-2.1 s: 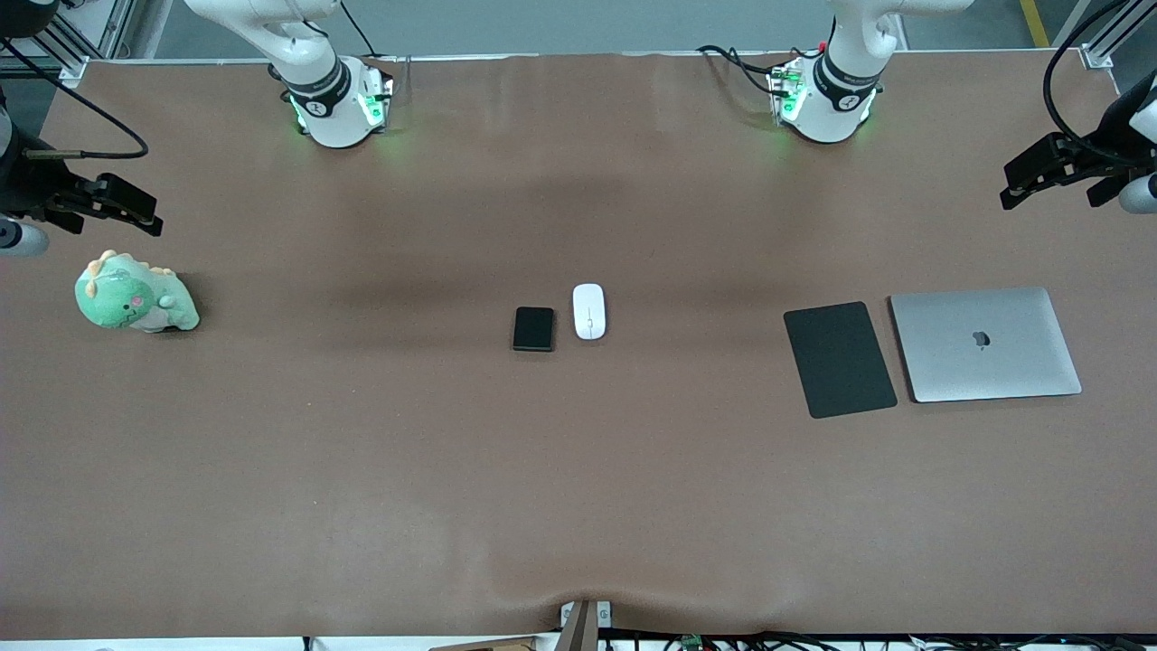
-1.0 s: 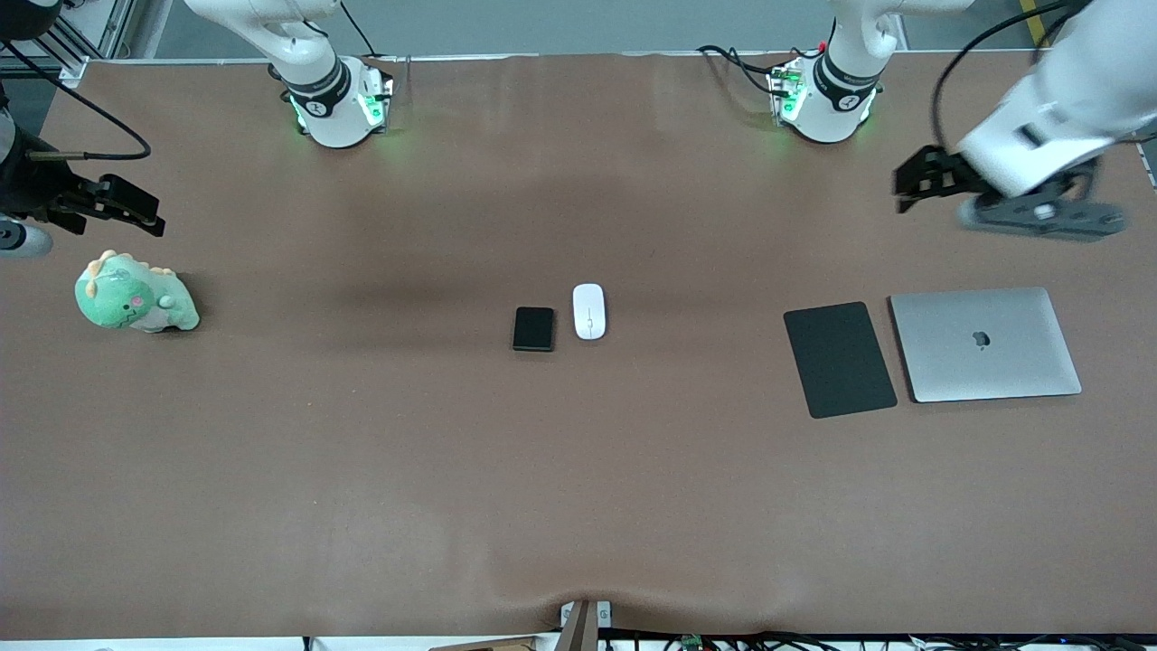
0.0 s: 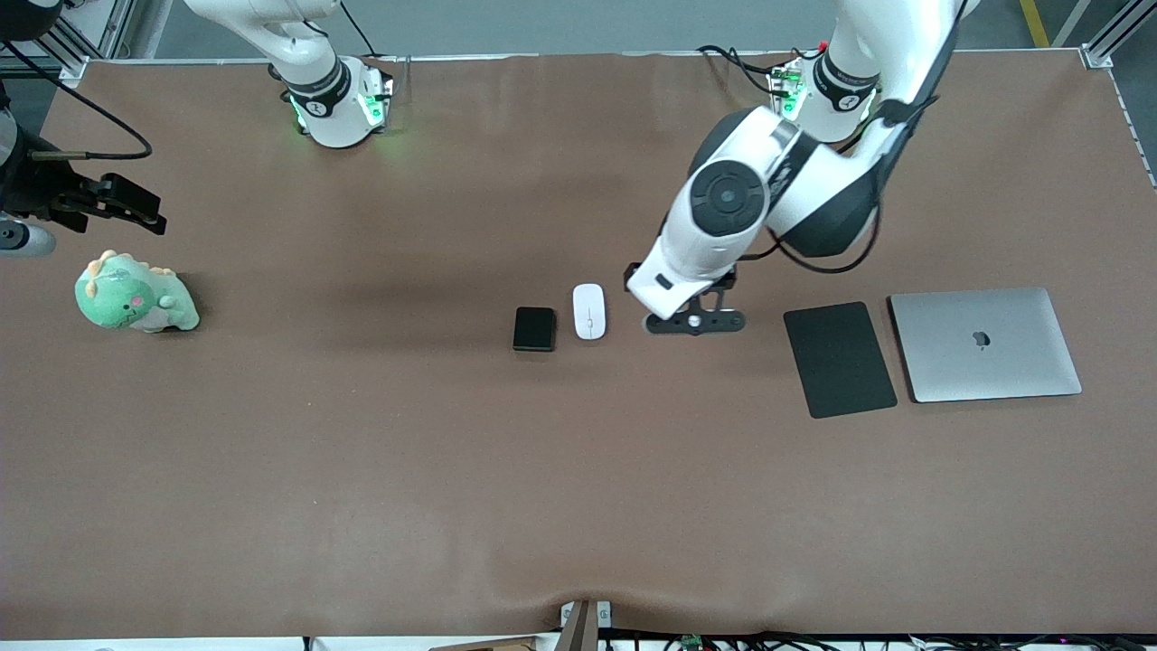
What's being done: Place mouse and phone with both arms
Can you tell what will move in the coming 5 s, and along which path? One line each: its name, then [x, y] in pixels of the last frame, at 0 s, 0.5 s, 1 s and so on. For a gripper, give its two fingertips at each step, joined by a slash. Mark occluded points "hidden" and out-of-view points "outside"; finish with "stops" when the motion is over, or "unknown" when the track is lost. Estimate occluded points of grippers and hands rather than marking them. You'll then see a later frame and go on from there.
white computer mouse: [589, 311] [589, 311] [589, 311] hidden hidden hidden hidden hidden [792, 348] [822, 344] [838, 346]
robot's left gripper: [643, 290]/[699, 289] [591, 297]/[642, 295] [569, 299]/[613, 299] [568, 310]/[608, 308] [576, 314]/[605, 313] [586, 338]/[617, 336] [672, 368]/[707, 364] [742, 365]/[779, 359] [786, 366]/[823, 360] [817, 357]/[853, 349] [822, 357]/[855, 350]
robot's right gripper: [89, 226]/[161, 228] [89, 226]/[161, 227] [89, 225]/[161, 227] [89, 225]/[161, 227] [90, 225]/[162, 226] [92, 226]/[165, 227] [100, 236]/[171, 237] [144, 250]/[214, 246] [187, 286]/[252, 281] [258, 289]/[321, 289] [335, 289]/[394, 294]

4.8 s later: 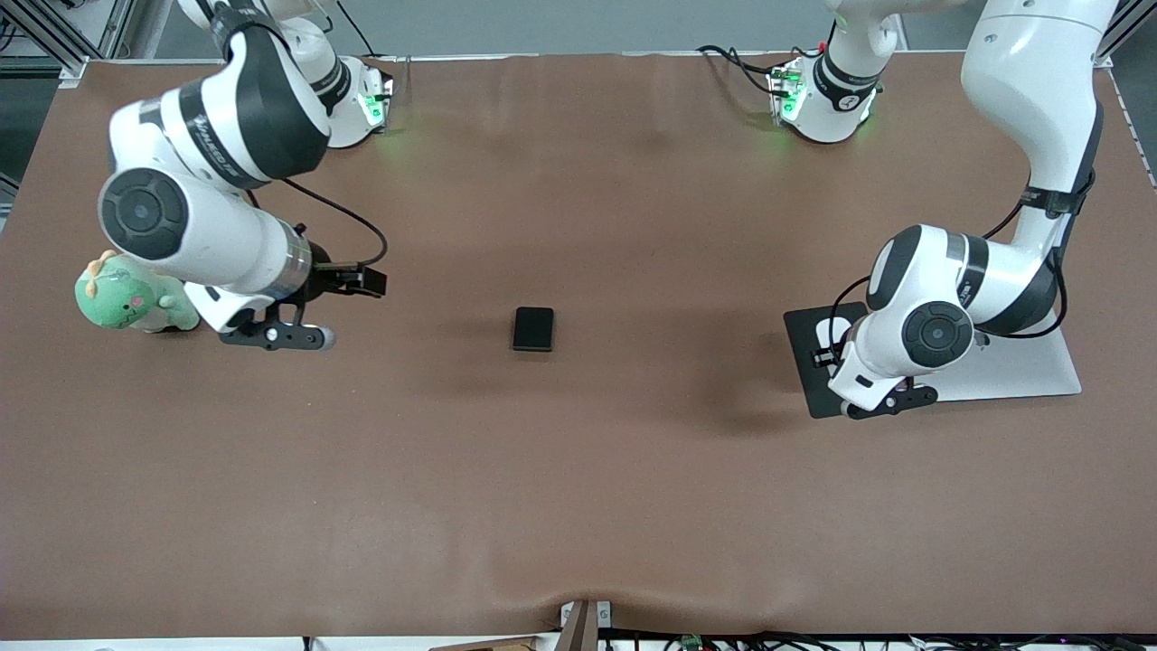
robot's left gripper: [825, 356]/[858, 349] [834, 362]/[866, 355] [842, 364]/[873, 359] [834, 363]/[863, 359] [827, 366]/[868, 360] [851, 388]/[905, 383] [904, 372]/[970, 366] [941, 348]/[1016, 341] [950, 334]/[1027, 326] [954, 314]/[1033, 305] [958, 283]/[1038, 273]
robot's right gripper: [315, 287]/[375, 290] [393, 294]/[448, 302] [454, 296]/[507, 306] [510, 306]/[559, 315] [522, 303]/[570, 311] [525, 307]/[572, 311] [510, 327]/[556, 329] [506, 329]/[552, 331] [510, 332]/[555, 333] [516, 332]/[553, 333] [497, 335]/[535, 338]

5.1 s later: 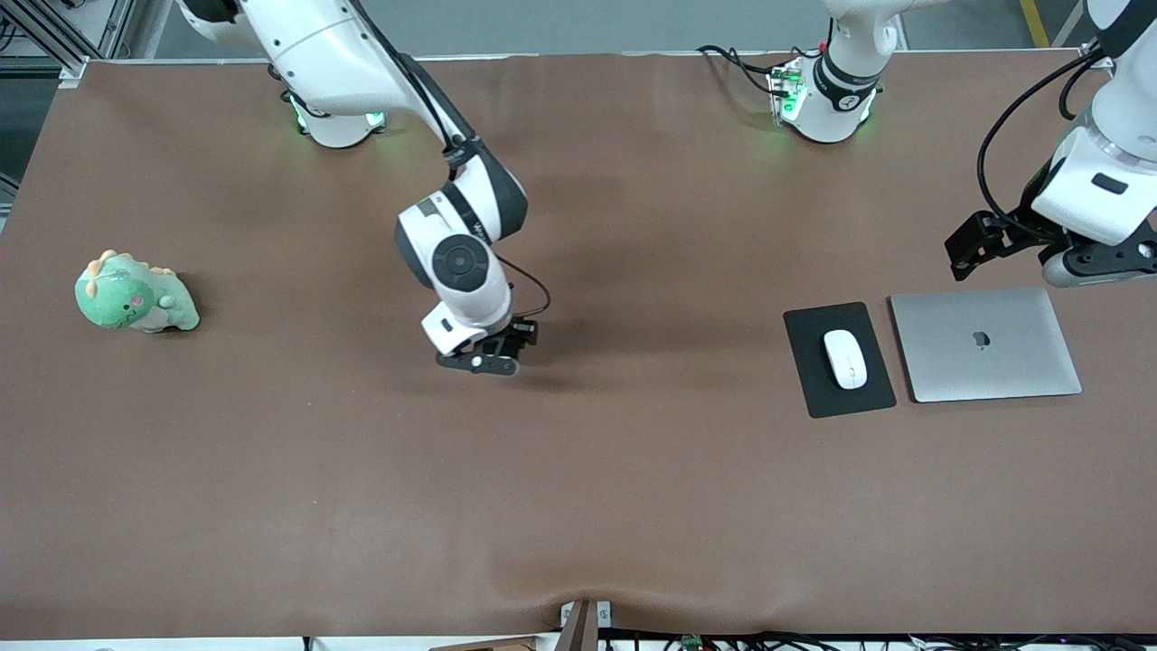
small black phone: [506, 340] [437, 349] [366, 344] [312, 333] [274, 327] [263, 319] stops
robot's left gripper: [959, 275]/[1039, 265] [962, 257]/[1043, 247] [962, 236]/[1043, 226] [958, 218]/[1040, 210] [961, 216]/[1043, 208] [959, 216]/[1041, 208] [973, 220]/[1052, 210] [975, 222]/[1053, 211] [983, 223]/[1061, 212] [972, 220]/[1050, 209] [973, 220]/[1051, 209]
robot's right gripper: [481, 338]/[521, 343] [418, 348]/[458, 357] [344, 339]/[384, 346] [296, 337]/[335, 341] [256, 334]/[294, 333] [246, 325]/[283, 323] [237, 319]/[273, 316] [232, 319]/[273, 315] [224, 320]/[267, 314] [171, 328]/[219, 319] [106, 334]/[170, 318]

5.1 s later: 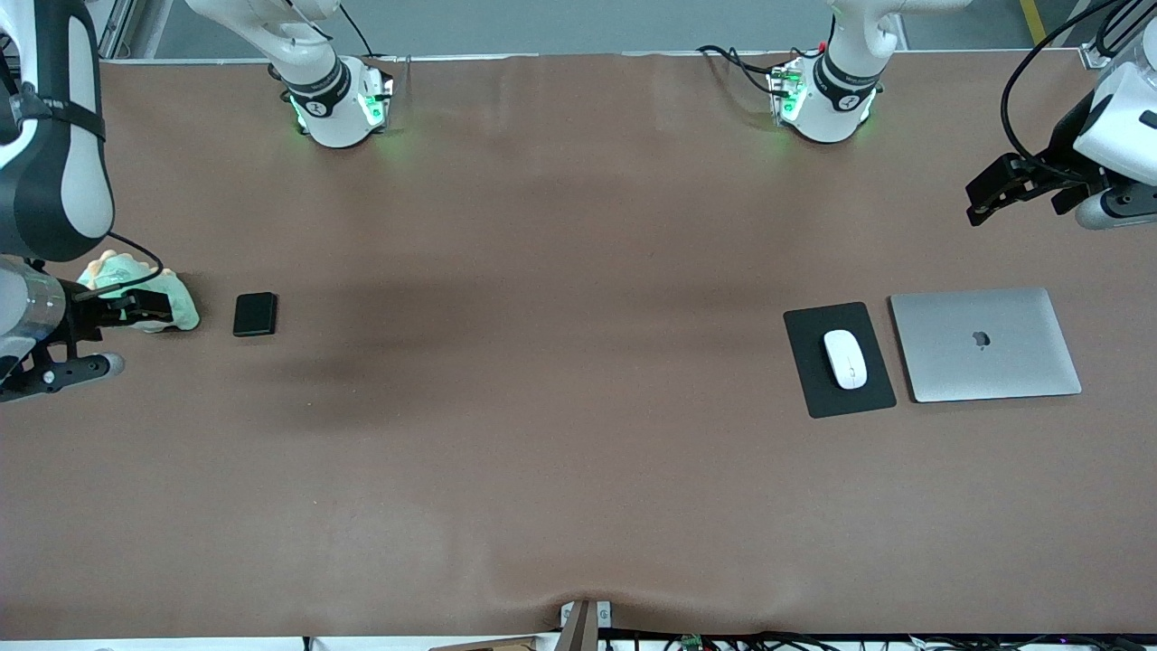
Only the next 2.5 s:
robot's right gripper: [101, 333]/[166, 316] [91, 310]/[157, 288] [50, 254]/[125, 231] [86, 222]/[157, 207] [74, 208]/[144, 198] [64, 214]/[135, 207]

